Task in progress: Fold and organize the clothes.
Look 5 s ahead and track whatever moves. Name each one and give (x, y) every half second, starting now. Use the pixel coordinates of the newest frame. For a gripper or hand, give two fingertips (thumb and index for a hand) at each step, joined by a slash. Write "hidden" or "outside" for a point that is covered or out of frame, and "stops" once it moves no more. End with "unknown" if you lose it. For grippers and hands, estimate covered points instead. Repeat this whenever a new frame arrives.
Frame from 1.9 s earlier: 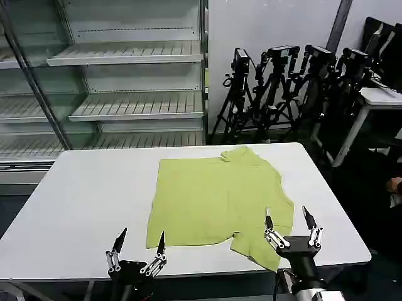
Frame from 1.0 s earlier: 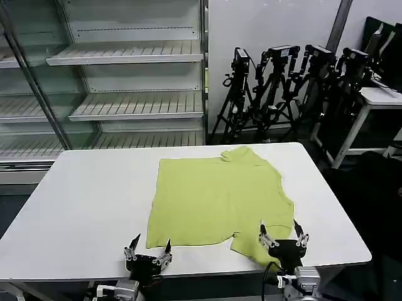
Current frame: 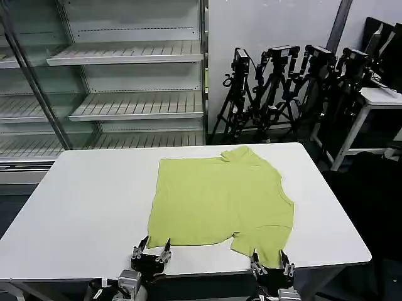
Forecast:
lime green T-shirt: (221, 202) (223, 203) (225, 204) (224, 200) (224, 194) stops
human hand: outside outside outside outside outside (391, 124)/(390, 119) (388, 126)/(385, 121) (385, 129)/(383, 125) (381, 132)/(378, 129) (382, 128)/(380, 124) outside
robot's left gripper: (159, 240)/(160, 240) (163, 242)/(164, 242) (165, 239)/(165, 239) (159, 233)/(159, 233) (163, 219)/(164, 219) (166, 212)/(167, 212) (165, 205)/(166, 205) (163, 202)/(163, 202) (152, 201)/(175, 204) (150, 208)/(173, 211) (163, 211)/(164, 211)
robot's right gripper: (266, 251)/(266, 251) (267, 251)/(267, 251) (274, 239)/(274, 239) (280, 218)/(280, 218) (273, 201)/(273, 201) (264, 188)/(264, 188) (259, 189)/(259, 189) (257, 187)/(257, 187) (249, 192)/(270, 190) (265, 197)/(288, 196) (275, 207)/(298, 207)

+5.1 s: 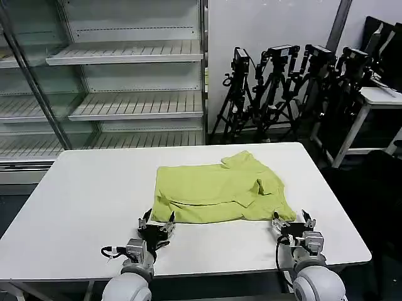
lime green T-shirt: (224, 191) (224, 191) (222, 193) (221, 202) (219, 216) stops
robot's left gripper: (164, 212)/(164, 212) (161, 214)/(161, 214) (158, 216)/(158, 216) (154, 223)/(155, 223) (131, 241)/(158, 246) (116, 229)/(145, 232) (127, 208)/(151, 212) (137, 193)/(158, 195) (141, 185)/(161, 187) (155, 190)/(159, 190) (155, 197)/(157, 197)
robot's right gripper: (279, 207)/(292, 207) (284, 209)/(284, 209) (285, 212)/(285, 212) (289, 219)/(289, 219) (275, 228)/(302, 228) (278, 208)/(306, 207) (256, 182)/(280, 180) (238, 168)/(258, 167) (237, 166)/(256, 165) (246, 170)/(251, 170) (246, 173)/(246, 173)

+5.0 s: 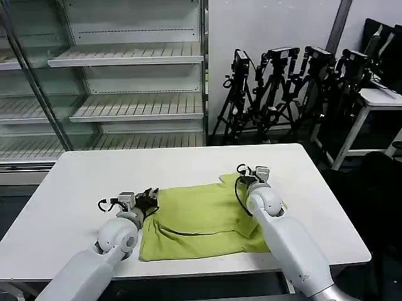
lime green T-shirt: (219, 218) (220, 216) (221, 214) (220, 218) (218, 226) (220, 229) (220, 229) (220, 229) (221, 229) (201, 228) (168, 224)
human hand: outside outside (386, 136)/(382, 134) (386, 136)/(382, 133) (386, 135)/(382, 132) (384, 139)/(381, 137) (392, 135)/(389, 132) (398, 137)/(396, 134) (390, 126)/(388, 120) (388, 121)/(389, 113) outside
robot's left gripper: (155, 197)/(157, 197) (155, 193)/(156, 193) (154, 187)/(155, 187) (155, 190)/(156, 190) (157, 207)/(158, 208) (147, 217)/(169, 223) (143, 217)/(166, 220) (159, 224)/(159, 224) (162, 226)/(162, 226) (142, 221)/(143, 221) (93, 205)/(93, 204)
robot's right gripper: (246, 173)/(246, 173) (247, 169)/(247, 169) (252, 158)/(252, 158) (260, 162)/(260, 162) (269, 187)/(269, 187) (260, 208)/(283, 206) (266, 211)/(292, 210) (270, 216)/(297, 215) (271, 215)/(299, 215) stops

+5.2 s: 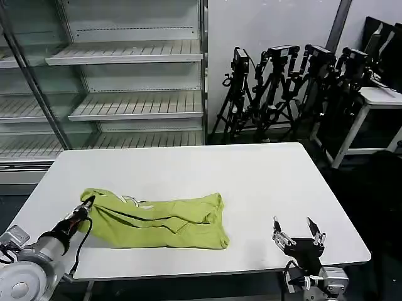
lime green T-shirt: (154, 222) (167, 222) (180, 221) (188, 222) (188, 223) (188, 223) (188, 223) (190, 223) (192, 223) (191, 223) (129, 212)
robot's left gripper: (94, 197)/(94, 197) (141, 190)/(142, 189) (178, 201)/(191, 191) (195, 202)/(210, 193) (172, 205)/(188, 197) (138, 213)/(156, 204) (145, 222)/(163, 214) (164, 217)/(165, 217) (165, 216)/(165, 216) (164, 211)/(165, 211) (131, 206)/(131, 206)
robot's right gripper: (276, 214)/(304, 214) (287, 218)/(317, 219) (296, 221)/(326, 223) (305, 222)/(337, 225) (301, 219)/(332, 222) (302, 215)/(334, 217) (307, 219)/(340, 222) (311, 225)/(344, 229) (311, 229)/(344, 233) (310, 229)/(343, 233) (303, 221)/(334, 223)

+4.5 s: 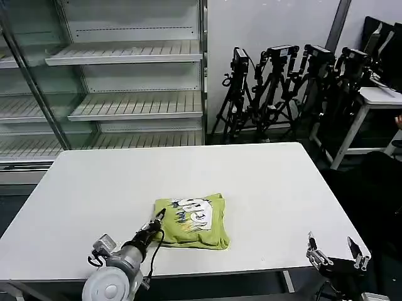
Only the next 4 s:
lime green T-shirt: (191, 223) (129, 212) (74, 204) (93, 206) (145, 206) (178, 204) (185, 206) stops
robot's left gripper: (164, 211)/(165, 211) (131, 206)/(131, 206) (51, 171)/(51, 171) (110, 195)/(111, 195) (176, 199)/(177, 199) (200, 188)/(222, 191) (188, 185)/(211, 185) (127, 201)/(154, 200) (109, 212)/(139, 211)
robot's right gripper: (310, 229)/(343, 233) (303, 221)/(334, 223) (294, 208)/(326, 211) (299, 210)/(331, 213) (301, 216)/(333, 220) (302, 216)/(334, 219) (292, 205)/(325, 207) (272, 199)/(303, 198) (259, 199)/(289, 198)

